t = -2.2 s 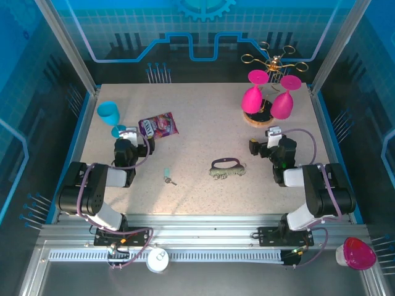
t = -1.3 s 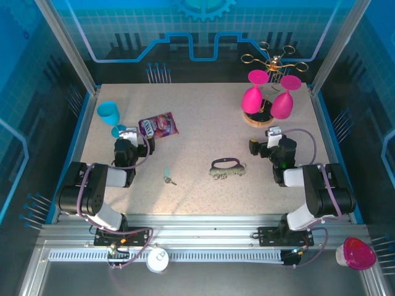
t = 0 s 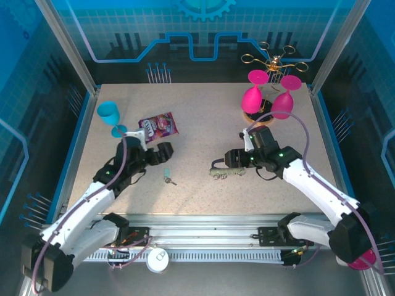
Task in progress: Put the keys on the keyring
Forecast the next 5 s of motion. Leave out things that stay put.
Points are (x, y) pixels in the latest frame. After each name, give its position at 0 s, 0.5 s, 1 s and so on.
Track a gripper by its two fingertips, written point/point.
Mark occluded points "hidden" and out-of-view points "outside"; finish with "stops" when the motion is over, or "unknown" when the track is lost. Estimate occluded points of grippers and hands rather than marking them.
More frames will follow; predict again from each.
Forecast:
metal keyring holder with small rings: (227, 168) (227, 168) (227, 168) (227, 168) (227, 168) (227, 168) (215, 169) (212, 165) (217, 171) (213, 176) (213, 176)
robot's left gripper: (151, 150)/(170, 146) (194, 168)/(212, 172) (209, 169)/(220, 172) (208, 169)/(215, 171) (208, 171)/(211, 172) (210, 172)/(210, 172) (216, 151)/(216, 152) (211, 156)/(211, 157) (213, 164)/(213, 164) stops
robot's right gripper: (228, 159)/(243, 157) (238, 155)/(250, 157) (244, 161)/(255, 163) (245, 161)/(256, 163) (246, 161)/(257, 164) (248, 163)/(258, 166) (243, 149)/(254, 147) (225, 163)/(229, 155) (217, 169)/(218, 165) (215, 168)/(215, 164) (215, 166)/(215, 165)

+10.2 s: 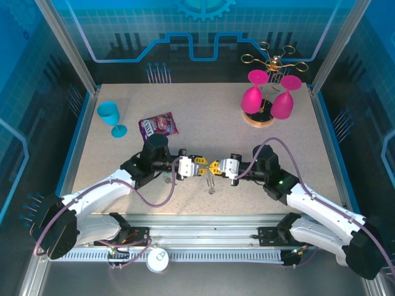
metal keyring holder with small rings: (210, 179) (207, 179) (206, 181) (202, 182) (204, 183) (205, 182) (203, 180) (202, 180) (200, 180) (202, 179) (205, 182)
robot's right gripper: (211, 167)/(211, 167) (208, 170)/(208, 169) (211, 172)/(212, 166) (209, 170)/(209, 167) (209, 170)/(209, 168) (210, 172)/(210, 172) (209, 174)/(210, 173) (208, 175)/(208, 168) (208, 171)/(208, 170) (207, 172)/(207, 172) (212, 176)/(213, 169)

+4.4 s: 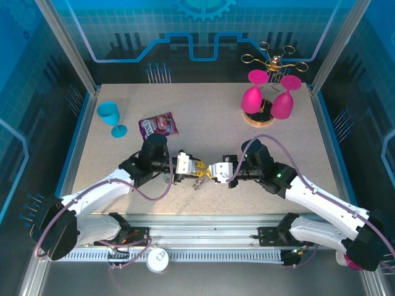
metal keyring holder with small rings: (201, 178) (206, 182) (203, 180) (204, 184) (204, 187) (203, 182) (203, 165) (193, 144) (171, 143) (162, 147) (156, 151)
robot's left gripper: (206, 169)/(205, 172) (206, 172)/(206, 172) (208, 171)/(207, 171) (207, 171)/(207, 171) (208, 169)/(207, 173) (207, 172)/(207, 172) (204, 160)/(204, 161) (191, 136)/(191, 136) (168, 135)/(168, 135) (152, 139)/(152, 139) (151, 140)/(151, 139)
robot's right gripper: (208, 172)/(208, 171) (210, 177)/(210, 170) (209, 173)/(210, 168) (210, 171)/(210, 170) (210, 172)/(210, 171) (210, 175)/(211, 165) (221, 164)/(227, 156) (221, 160)/(227, 155) (198, 180)/(201, 172) (164, 185)/(167, 177) (163, 178)/(164, 176)

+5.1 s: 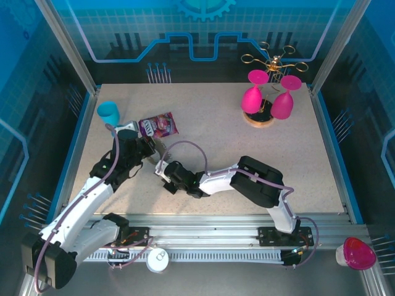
metal keyring holder with small rings: (156, 151) (157, 151) (164, 148) (166, 149) (149, 150) (151, 150) (153, 151) (159, 153) (167, 155) (176, 157) (179, 158)
key with green tag: hidden (175, 175) (175, 175) hidden hidden hidden (183, 178) (191, 181) (202, 183) (213, 186) (214, 187)
robot's left gripper: (151, 140)/(151, 140) (166, 144)/(166, 144) (154, 139)/(154, 139) (153, 138)/(153, 138) (152, 138)/(153, 138) (152, 139)/(152, 139) (154, 140)/(154, 140) (175, 148)/(175, 148) (179, 147)/(179, 147) stops
robot's right gripper: (165, 177)/(166, 176) (200, 184)/(200, 184) (181, 185)/(185, 178) (174, 182)/(175, 176) (171, 180)/(172, 174) (172, 177)/(173, 174) (181, 178)/(181, 177) (209, 186)/(210, 186) (219, 187)/(220, 187) (219, 191)/(223, 189) (220, 191)/(223, 190)

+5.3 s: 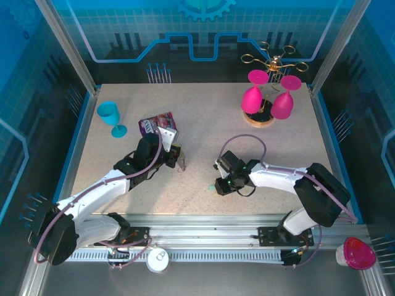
metal keyring holder with small rings: (180, 158) (189, 167) (197, 177) (204, 184) (204, 181) (203, 178) (200, 172) (199, 169) stops
key with green tag: (214, 187) (214, 186) (214, 184) (213, 182) (210, 178) (207, 174) hidden hidden hidden hidden hidden
robot's left gripper: (179, 147)/(179, 147) (182, 149)/(182, 149) (195, 164)/(195, 164) (201, 175)/(201, 175) (203, 173)/(203, 173) (203, 170)/(203, 170) (202, 168)/(202, 168) (201, 163)/(201, 163) stops
robot's right gripper: (219, 190)/(222, 189) (220, 184)/(220, 184) (218, 180)/(219, 179) (211, 180)/(212, 180) (206, 176)/(207, 175) (207, 170)/(208, 170) (205, 166)/(206, 166) (204, 162)/(204, 162) stops

